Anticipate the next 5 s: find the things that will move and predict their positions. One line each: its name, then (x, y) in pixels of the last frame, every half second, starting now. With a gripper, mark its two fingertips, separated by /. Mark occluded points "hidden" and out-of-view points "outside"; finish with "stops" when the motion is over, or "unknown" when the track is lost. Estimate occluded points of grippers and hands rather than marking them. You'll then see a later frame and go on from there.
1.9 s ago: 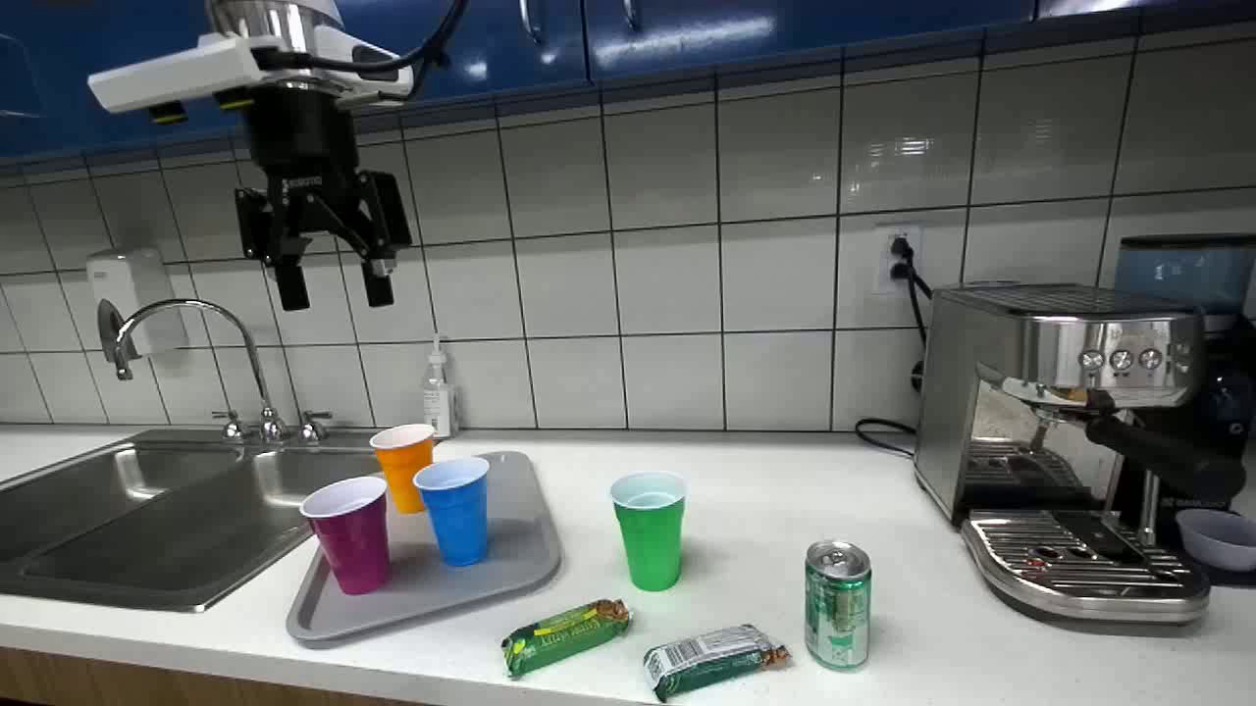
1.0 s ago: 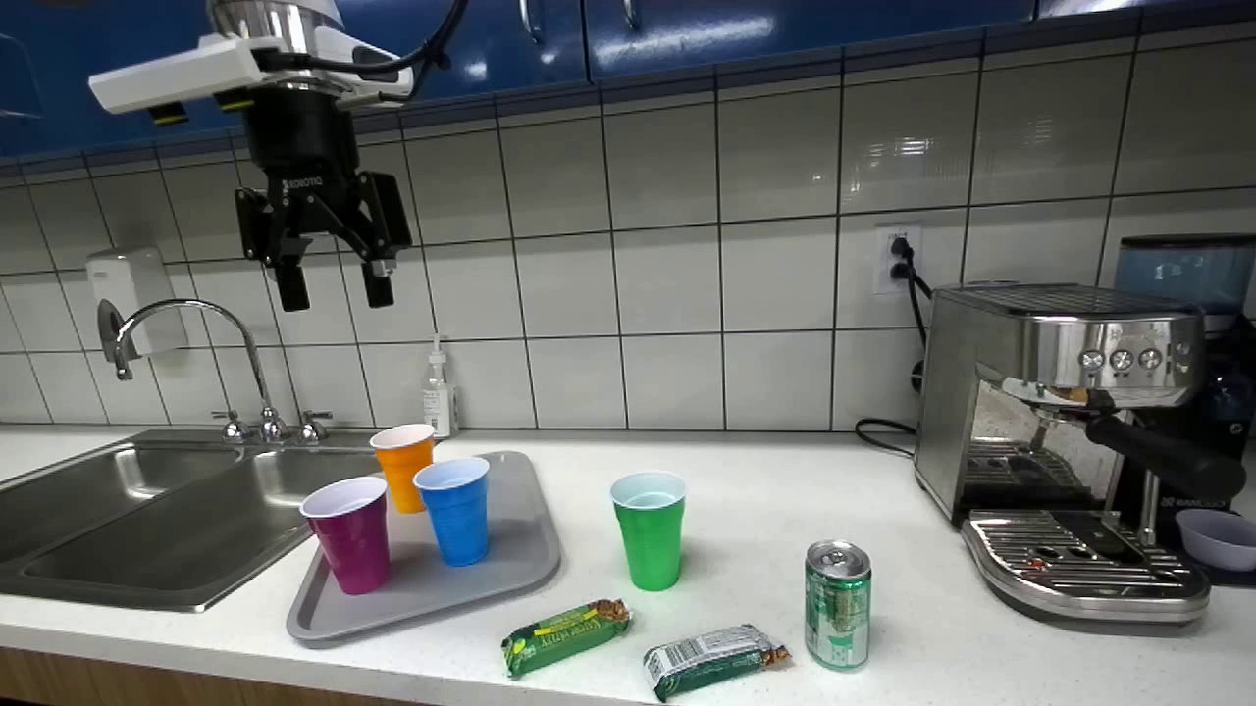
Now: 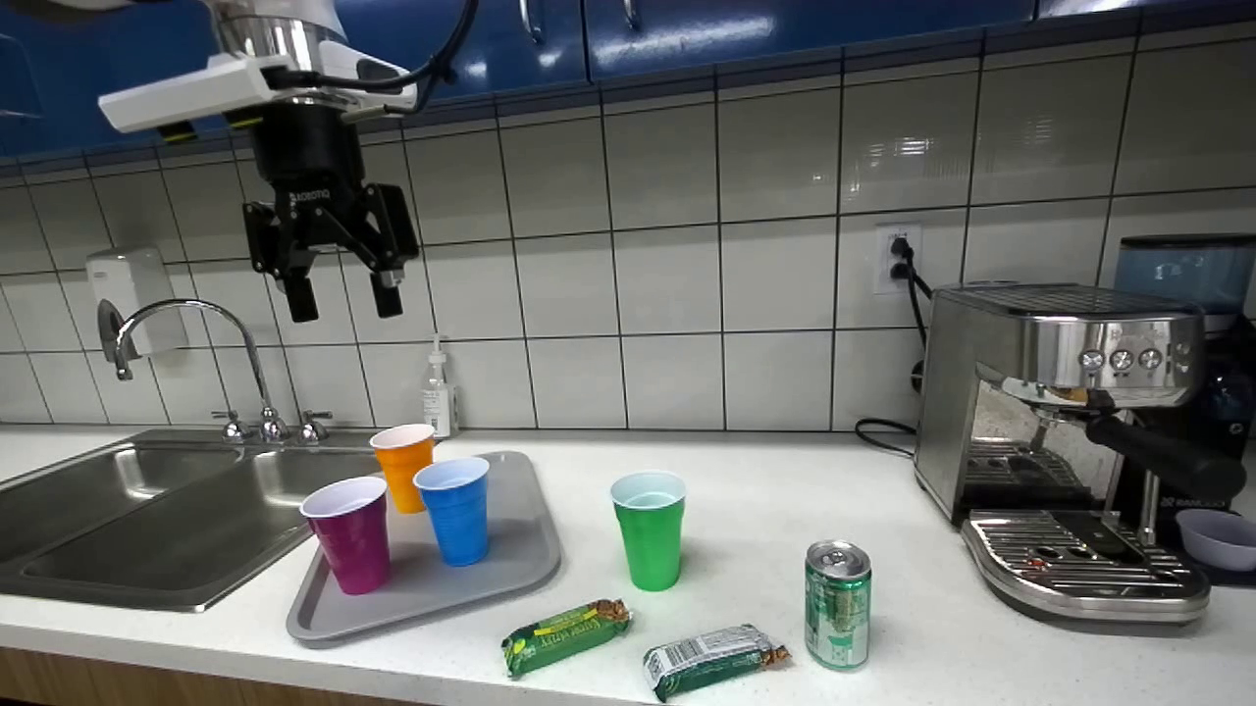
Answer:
blue plastic cup: (455, 510) (455, 510) (455, 510) (455, 510) (455, 510) (455, 510) (456, 509) (456, 508) (457, 507) (460, 493) (470, 473)
gripper: (394, 315)/(312, 321) (430, 341)/(352, 347) (465, 376)/(392, 379) (481, 420)/(412, 422) (498, 447)/(430, 450) (511, 463)/(446, 467) (514, 474)/(451, 478) (501, 485)/(468, 487) (483, 486)/(480, 486) (483, 469)/(480, 469) (491, 449)/(488, 449)

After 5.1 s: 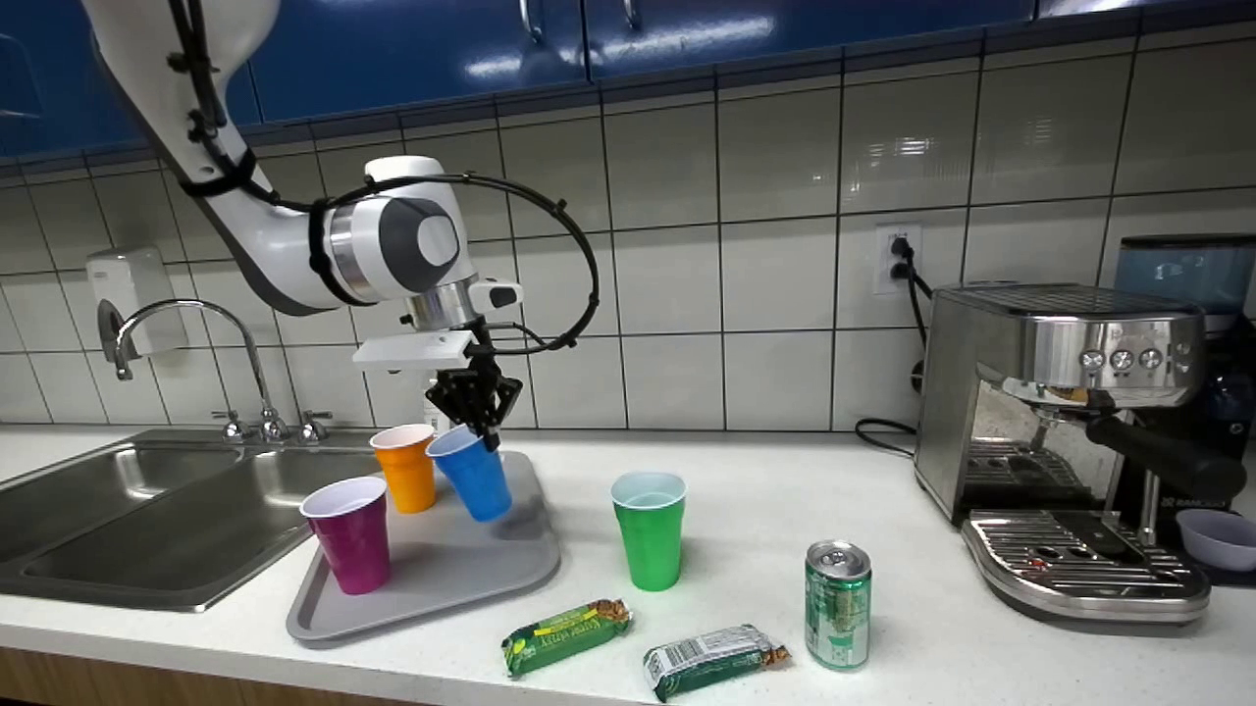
blue plastic cup: (471, 471) (500, 450) (530, 432) (556, 432) (573, 441) (576, 449) (578, 456) (586, 468) stops
gripper: (493, 448)/(490, 448) (522, 428)/(519, 428) (548, 412)/(545, 411) (570, 416)/(568, 416) (581, 426)/(579, 425) (587, 434)/(585, 433) (588, 441)/(587, 440) (594, 447)/(581, 441) (600, 444)/(570, 430) (590, 430)/(556, 416) (548, 420)/(507, 411)

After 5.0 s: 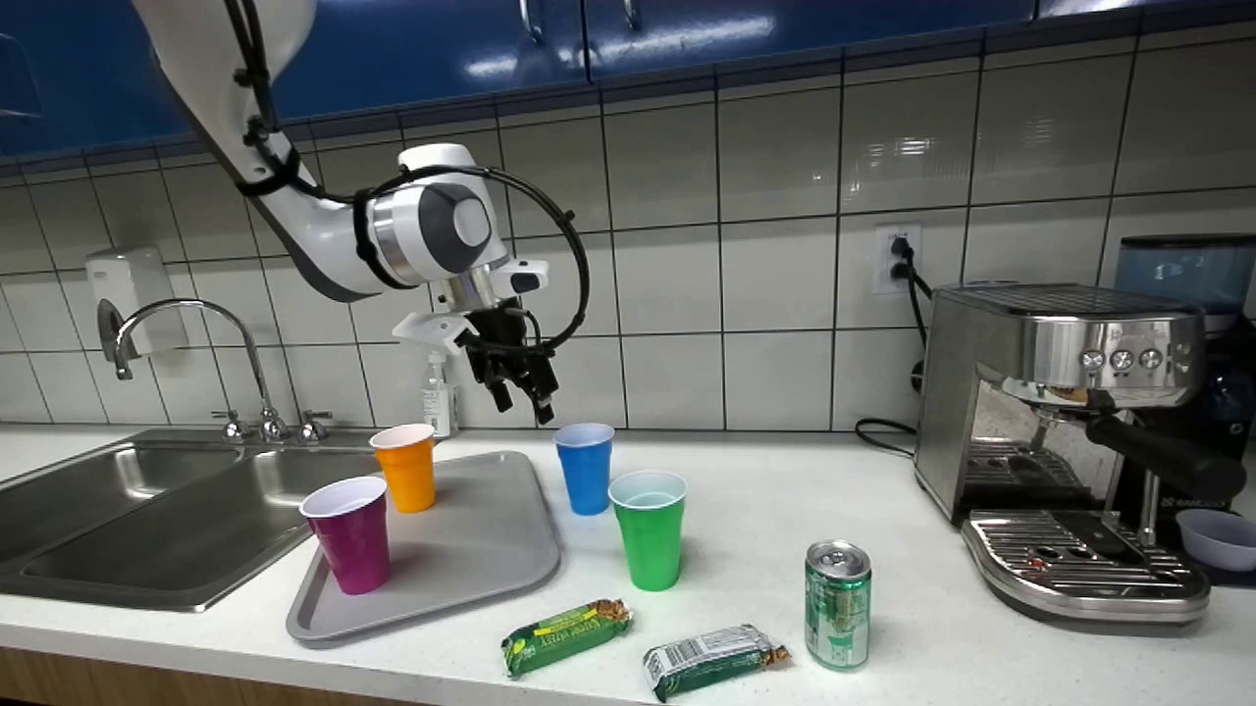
orange plastic cup: (406, 467) (406, 467) (406, 467) (406, 467) (406, 467) (406, 467) (406, 467) (406, 467) (410, 465) (416, 449) (422, 422)
gripper: (548, 420)/(507, 411) (514, 408)/(468, 403) (514, 411)/(468, 406) (493, 418)/(447, 412) (473, 424)/(428, 417) (463, 431)/(417, 424) (456, 442)/(410, 435) (454, 456)/(420, 450) (441, 456)/(433, 455) (433, 446)/(431, 446) (433, 412)/(432, 412)

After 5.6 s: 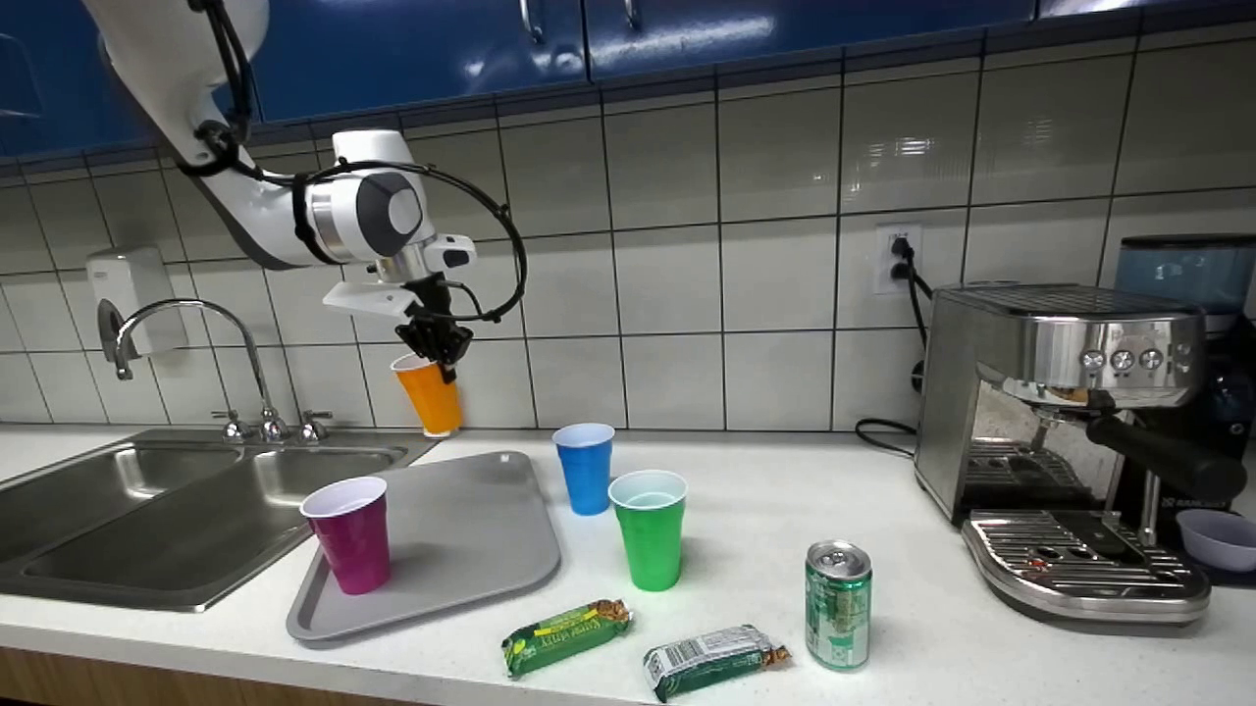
orange plastic cup: (430, 390) (437, 385) (434, 387) (441, 387) (466, 382) (490, 380) (515, 377) (543, 379) (572, 382) (598, 386) (620, 389)
gripper: (450, 381)/(449, 380) (458, 375)/(457, 374) (453, 375)/(452, 375) (458, 375)/(457, 375) (485, 369)/(484, 369) (510, 367)/(508, 367) (535, 362)/(533, 362) (562, 366)/(561, 365) (593, 370)/(591, 370) (619, 372)/(618, 372) (639, 376)/(637, 375)

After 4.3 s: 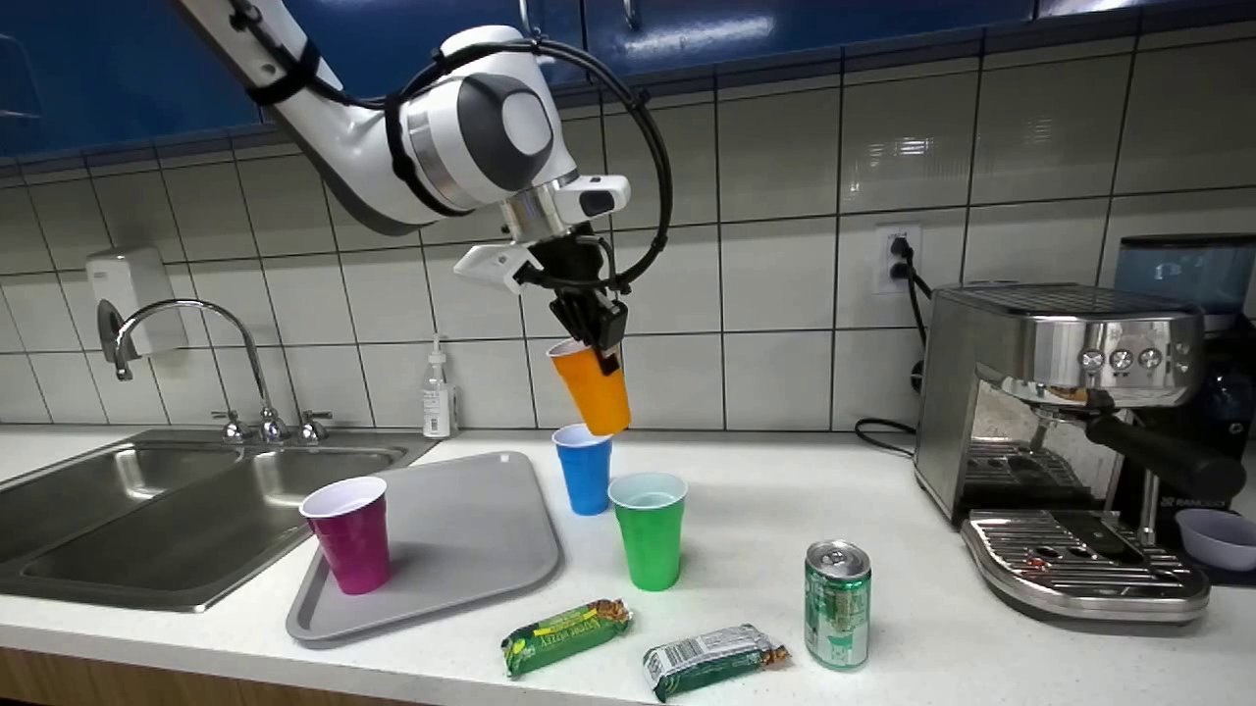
orange plastic cup: (591, 384) (613, 388) (639, 392) (668, 397) (683, 404) (691, 415) (693, 430) (693, 444) (693, 448) stops
gripper: (612, 371)/(610, 371) (631, 374)/(630, 373) (660, 379)/(659, 379) (690, 385)/(688, 384) (703, 395)/(702, 394) (711, 408)/(710, 407) (718, 424)/(717, 424) (711, 439)/(710, 438) (709, 443)/(708, 443) (715, 447)/(703, 440) (724, 436)/(691, 419)

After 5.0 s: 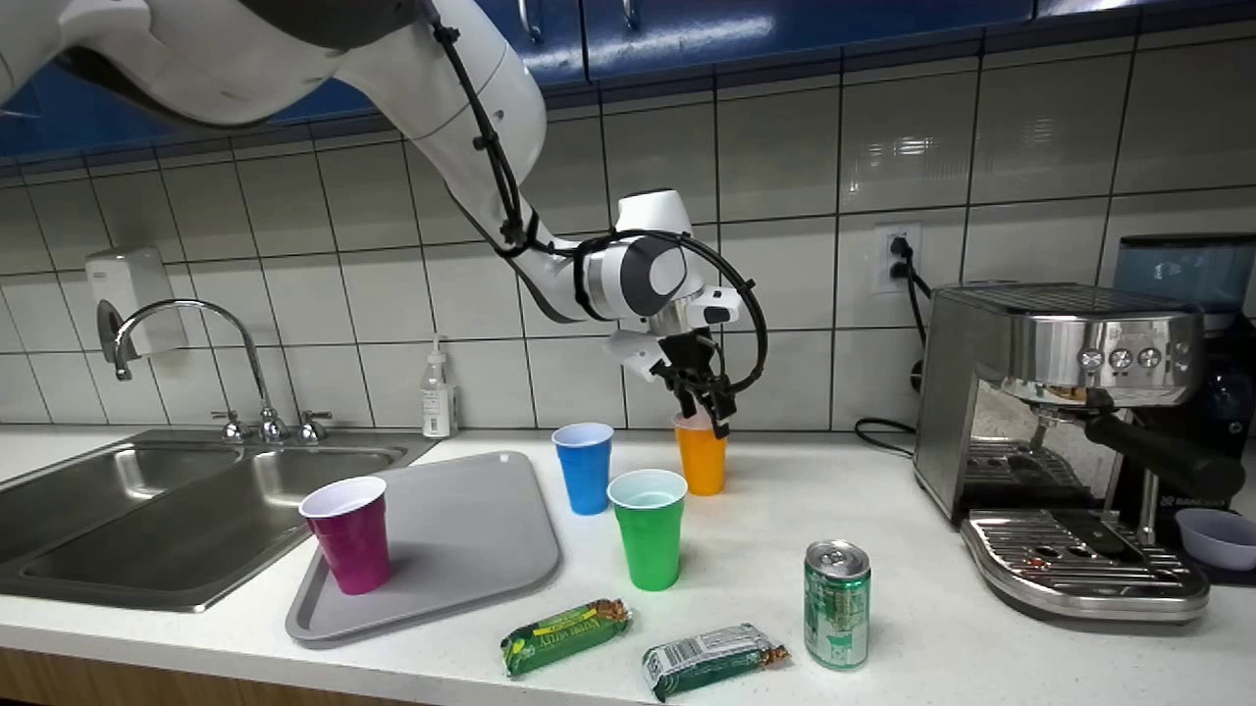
gripper: (724, 436)/(691, 419) (708, 422)/(673, 404) (668, 422)/(633, 405) (615, 420)/(578, 406) (546, 419)/(507, 407) (474, 431)/(432, 421) (426, 442)/(379, 432) (384, 474)/(326, 466) (386, 515)/(325, 505) (388, 526)/(327, 516) (395, 514)/(336, 505)

